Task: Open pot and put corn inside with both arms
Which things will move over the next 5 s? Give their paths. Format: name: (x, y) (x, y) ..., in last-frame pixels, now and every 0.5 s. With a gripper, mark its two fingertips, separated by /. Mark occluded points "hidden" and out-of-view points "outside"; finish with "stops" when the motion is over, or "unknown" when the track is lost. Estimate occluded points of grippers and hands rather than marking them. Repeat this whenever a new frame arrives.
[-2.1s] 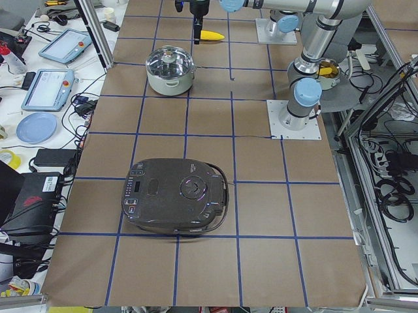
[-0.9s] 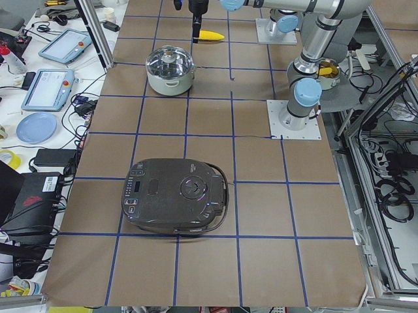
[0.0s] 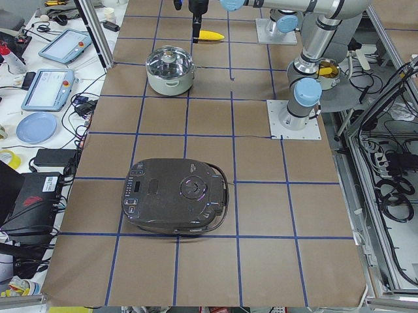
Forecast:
glass pot lid: (169, 61) (169, 61) (169, 61) (169, 61) (169, 61) (169, 61) (169, 61) (168, 63) (164, 68) (161, 73) (164, 93)
left gripper: (195, 43)/(195, 39) (196, 43)/(196, 39) (196, 44)/(196, 40) (191, 47)/(191, 43) (181, 55)/(181, 50) (171, 62)/(171, 55) (169, 61)/(169, 56) (166, 62)/(166, 58) (162, 66)/(162, 62) (159, 70)/(159, 66) (161, 89)/(161, 85)
right gripper: outside outside outside (203, 35)/(203, 30) (204, 37)/(204, 33) (203, 38)/(203, 34) (200, 35)/(200, 31) (195, 34)/(195, 30) (187, 37)/(187, 33) (179, 39)/(179, 35) (171, 46)/(171, 43)

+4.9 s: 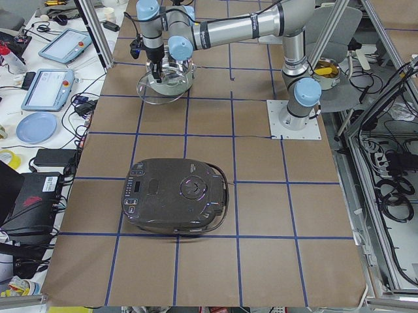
glass pot lid: (161, 87) (169, 107) (178, 128) (180, 129) stops
yellow corn cob: hidden hidden (172, 59) (170, 65) (168, 71) stops
left gripper: (159, 83)/(159, 79) (166, 104)/(167, 100) (174, 126)/(175, 121) (174, 127)/(176, 121) (174, 129)/(177, 121) (177, 91)/(179, 84) (182, 60)/(183, 54) (192, 47)/(193, 42) (195, 46)/(195, 41) stops
right gripper: (172, 44)/(172, 40) (168, 52)/(169, 48) (165, 59)/(166, 55) (165, 62)/(166, 57) (165, 65)/(166, 59) outside outside outside outside outside outside

